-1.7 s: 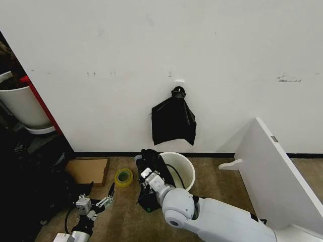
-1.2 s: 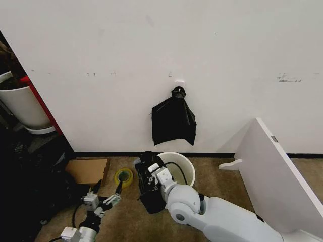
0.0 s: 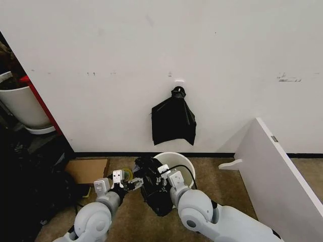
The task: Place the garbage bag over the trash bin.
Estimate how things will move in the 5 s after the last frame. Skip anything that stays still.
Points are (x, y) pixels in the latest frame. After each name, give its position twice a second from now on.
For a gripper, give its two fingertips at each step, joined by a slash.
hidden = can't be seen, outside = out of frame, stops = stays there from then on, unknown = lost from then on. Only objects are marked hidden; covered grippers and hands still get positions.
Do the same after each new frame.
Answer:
black garbage bag: (154, 186) (156, 187) (157, 187) (158, 188) (159, 188) (160, 188) (157, 184) (154, 180) (152, 176) (153, 176) (153, 181)
white-rimmed trash bin: (173, 175) (172, 175) (172, 175) (172, 175) (172, 175) (172, 175) (166, 177) (160, 179) (155, 178) (153, 180) (151, 183)
robot's left gripper: (126, 176)/(143, 173) (138, 183)/(154, 178) (142, 179)/(158, 174) (148, 180)/(163, 174) (145, 180)/(160, 175) (150, 179)/(157, 177) (147, 177)/(148, 177) (140, 175)/(140, 175) (131, 174)/(132, 174) (130, 174)/(131, 174) (127, 177)/(128, 177)
robot's right gripper: (158, 172)/(158, 173) (159, 174)/(159, 174) (159, 175)/(159, 175) (161, 177)/(161, 177) (162, 178)/(161, 178) (163, 177)/(162, 177) (163, 173)/(163, 173) (169, 170)/(169, 170) (182, 164)/(182, 164) (189, 165)/(189, 165) (186, 171)/(185, 172)

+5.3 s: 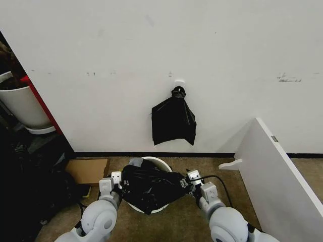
black garbage bag: (152, 186) (152, 189) (158, 191) (158, 192) (158, 192) (158, 192) (160, 191) (162, 189) (163, 187) (163, 186) (161, 183)
white-rimmed trash bin: (149, 185) (150, 187) (154, 188) (155, 189) (156, 190) (155, 191) (154, 192) (155, 191) (154, 190) (156, 188) (156, 186)
robot's left gripper: (126, 177)/(127, 177) (128, 173)/(129, 173) (135, 170)/(136, 170) (137, 170)/(138, 170) (138, 170)/(138, 171) (137, 171)/(138, 171) (138, 171)/(139, 171) (137, 168)/(138, 169) (136, 165)/(137, 165) (135, 164)/(136, 164) (131, 162)/(131, 162)
robot's right gripper: (188, 170)/(181, 173) (181, 164)/(165, 175) (178, 162)/(162, 173) (173, 162)/(159, 173) (168, 164)/(158, 171) (163, 167)/(163, 167) (169, 157)/(169, 157) (181, 155)/(181, 155) (191, 159)/(191, 159) (188, 158)/(186, 158) (195, 153)/(183, 157)

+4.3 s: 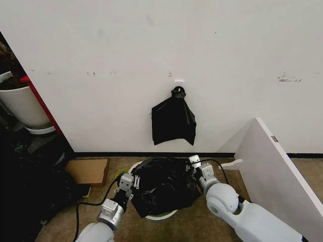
black garbage bag: (164, 187) (162, 184) (160, 182) (158, 179) (161, 180) (161, 180) (157, 172) (152, 172) (153, 172) (153, 172) (146, 168)
white-rimmed trash bin: (156, 189) (156, 187) (156, 185) (156, 183) (158, 184) (159, 183) (156, 174) (152, 172) (153, 172) (153, 172) (144, 168)
robot's left gripper: (137, 164)/(138, 164) (132, 163)/(132, 163) (130, 161)/(131, 161) (135, 162)/(136, 162) (138, 162)/(139, 162) (138, 162)/(138, 163) (130, 159)/(131, 159) (128, 160)/(129, 159) (127, 158)/(127, 158) (129, 163)/(130, 163) (120, 159)/(121, 159)
robot's right gripper: (188, 159)/(188, 159) (193, 154)/(184, 157) (199, 159)/(181, 164) (182, 178)/(165, 185) (180, 184)/(164, 189) (174, 187)/(168, 189) (172, 185)/(172, 185) (169, 196)/(169, 196) (167, 206)/(167, 206) (176, 194)/(176, 194) (177, 189)/(170, 199)

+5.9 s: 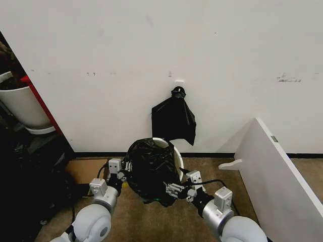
black garbage bag: (152, 170) (154, 170) (154, 170) (158, 171) (161, 172) (164, 172) (162, 169) (159, 165) (157, 162) (154, 163) (165, 168)
white-rimmed trash bin: (154, 169) (157, 168) (157, 168) (159, 169) (161, 170) (164, 171) (161, 168) (159, 165) (157, 162) (154, 163) (164, 167)
robot's left gripper: (130, 153)/(131, 153) (132, 151)/(133, 151) (132, 151)/(133, 151) (132, 152)/(133, 152) (132, 153)/(132, 153) (137, 155)/(138, 156) (138, 153)/(139, 153) (133, 150)/(134, 150) (129, 149)/(130, 149) (130, 150)/(131, 150) (143, 152)/(144, 152)
robot's right gripper: (180, 169)/(163, 176) (185, 170)/(168, 177) (180, 171)/(172, 174) (178, 172)/(178, 173) (189, 158)/(189, 158) (196, 154)/(196, 154) (199, 158)/(199, 158) (198, 159)/(196, 159) (217, 157)/(205, 155) (196, 168)/(180, 167) (180, 173)/(175, 173)

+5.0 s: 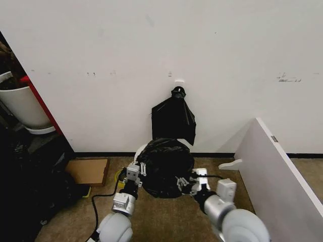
black garbage bag: (165, 168) (170, 171) (176, 173) (178, 175) (182, 177) (183, 180) (179, 176) (182, 180) (183, 183) (184, 185) (176, 177)
white-rimmed trash bin: (164, 167) (168, 169) (174, 171) (176, 172) (179, 174) (180, 176) (178, 175) (181, 177) (184, 181) (187, 186) (178, 178)
robot's left gripper: (143, 152)/(144, 152) (149, 154)/(150, 155) (154, 157)/(155, 157) (156, 158)/(157, 159) (157, 159)/(158, 160) (159, 160)/(160, 160) (154, 157)/(155, 157) (158, 160)/(159, 160) (158, 159)/(158, 159) (161, 162)/(162, 163) (158, 160)/(159, 161)
robot's right gripper: (180, 173)/(175, 173) (170, 172)/(170, 172) (166, 171)/(166, 171) (166, 171)/(166, 171) (165, 170)/(165, 170) (168, 169)/(168, 169) (164, 168)/(164, 168) (163, 168)/(163, 168) (163, 169)/(163, 169) (164, 170)/(164, 170) (166, 169)/(166, 169)

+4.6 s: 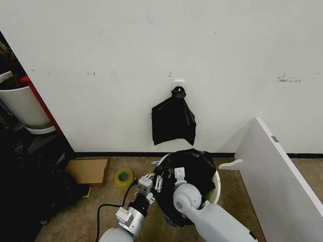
black garbage bag: (184, 185) (174, 175) (164, 165) (160, 162) (159, 160) (159, 161) (159, 161) (160, 159) (163, 161) (160, 161) (158, 166)
white-rimmed trash bin: (187, 187) (176, 176) (165, 166) (160, 162) (159, 161) (159, 161) (159, 161) (160, 159) (163, 161) (160, 161) (157, 166)
robot's left gripper: (163, 163)/(164, 163) (154, 157)/(155, 158) (140, 149)/(141, 150) (135, 148)/(135, 148) (133, 150)/(134, 149) (134, 150)/(135, 150) (134, 150)/(134, 150) (133, 151)/(134, 150) (138, 155)/(138, 154) (133, 153)/(133, 153) (133, 157)/(134, 157)
robot's right gripper: (166, 170)/(166, 170) (166, 169)/(166, 169) (165, 168)/(162, 169) (177, 165)/(164, 166) (182, 176)/(164, 177) (182, 176)/(173, 177) (179, 179)/(179, 179) (192, 176)/(191, 176) (194, 177)/(194, 177) (199, 173)/(192, 172) (206, 156)/(193, 153)

